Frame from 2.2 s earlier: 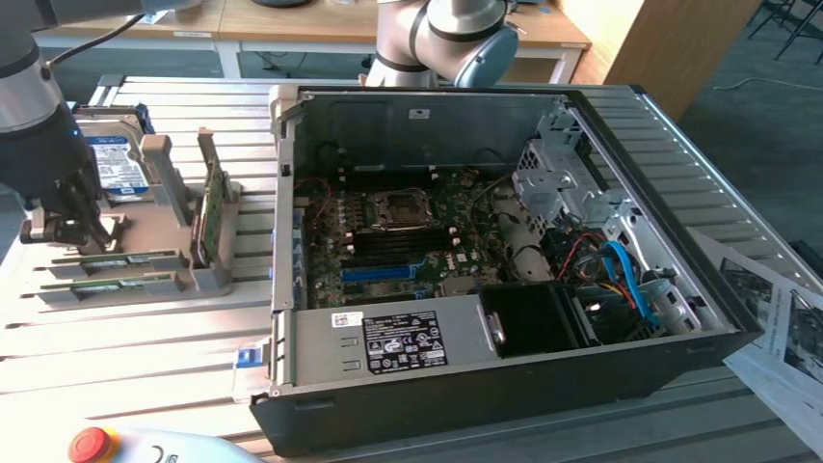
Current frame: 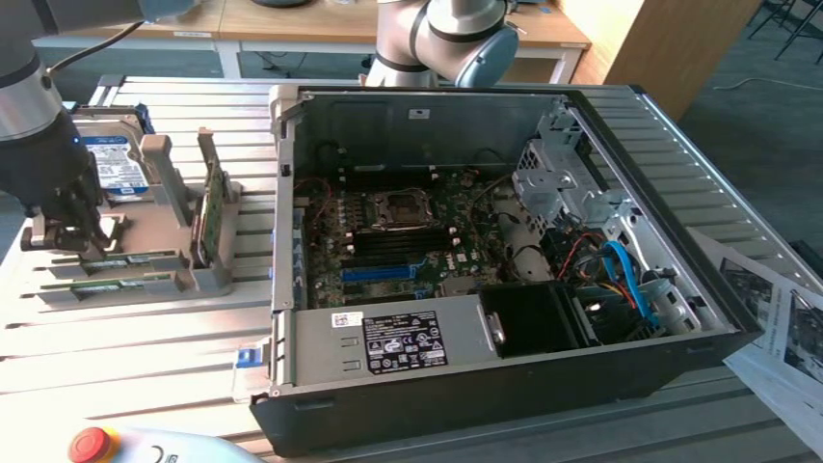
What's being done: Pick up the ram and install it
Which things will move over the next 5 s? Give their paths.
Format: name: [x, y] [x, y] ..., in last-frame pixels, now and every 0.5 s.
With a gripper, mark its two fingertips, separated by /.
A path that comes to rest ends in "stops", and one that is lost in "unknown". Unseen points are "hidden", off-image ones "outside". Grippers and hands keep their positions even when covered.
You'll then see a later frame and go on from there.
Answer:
gripper: [100, 249]/[97, 259] [100, 249]/[97, 259] [102, 250]/[99, 260] [106, 250]/[103, 260] [109, 250]/[106, 260] [111, 250]/[108, 260] [111, 250]/[108, 260] [113, 253]/[110, 262] [115, 256]/[112, 266] stops

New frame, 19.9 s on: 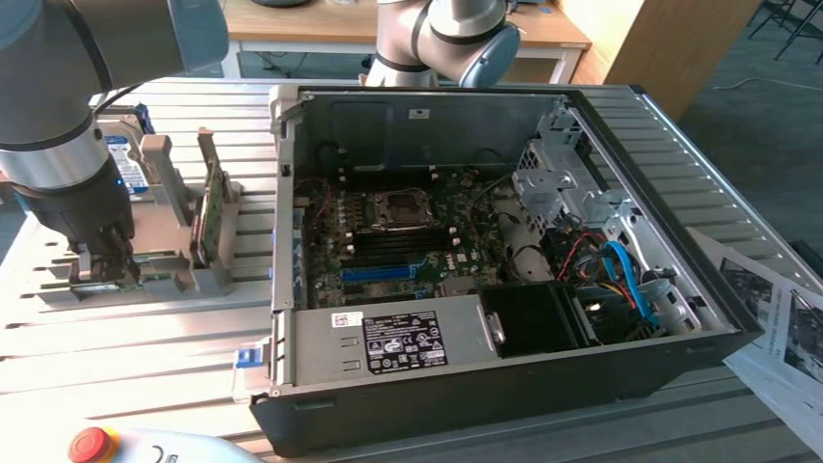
green RAM stick: [109, 286] [109, 286] [109, 286] [109, 286] [108, 284] [106, 282] [105, 280] [103, 278] [99, 273] [96, 268] [92, 263]
gripper: [130, 279]/[129, 282] [130, 279]/[129, 282] [130, 280]/[129, 281] [130, 280]/[129, 281] [130, 280]/[129, 281] [129, 278]/[128, 280] [127, 276]/[127, 277] [124, 272]/[124, 273] [121, 267]/[121, 268] [118, 262]/[118, 264] [115, 258]/[114, 259]

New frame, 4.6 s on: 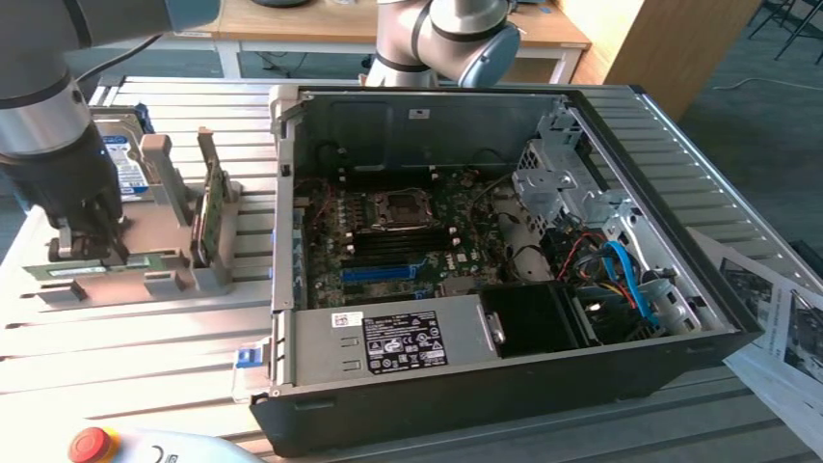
green RAM stick: [95, 268] [91, 262] [86, 257] [82, 252] [79, 247] [75, 242] [71, 235] [67, 228] [63, 221] [58, 213] [53, 205]
gripper: [117, 262]/[117, 263] [114, 257]/[114, 258] [111, 251]/[110, 253] [107, 247]/[107, 248] [103, 241]/[103, 243] [99, 235]/[99, 236] [95, 229]/[94, 231] [90, 223]/[89, 224] [85, 217]/[85, 218] [80, 210]/[79, 211] [73, 201]/[72, 202]

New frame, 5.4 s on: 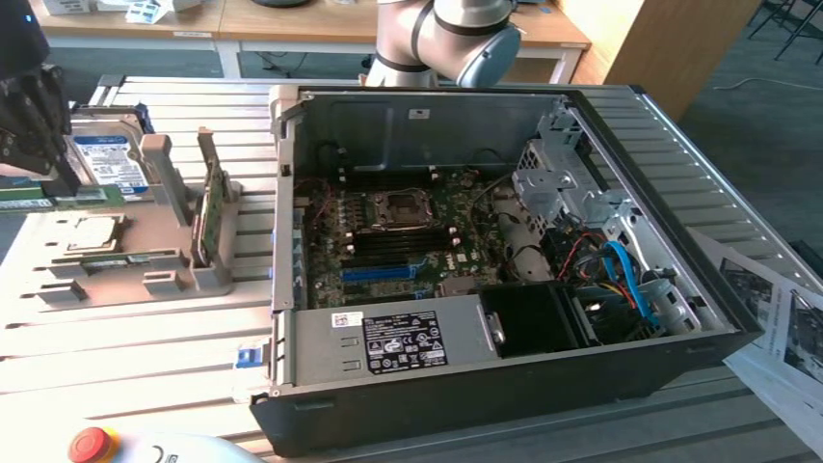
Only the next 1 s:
green RAM stick: [48, 198] [42, 189] [36, 180]
gripper: [67, 193]/[67, 194] [61, 183]/[60, 184] [54, 173]/[53, 175]

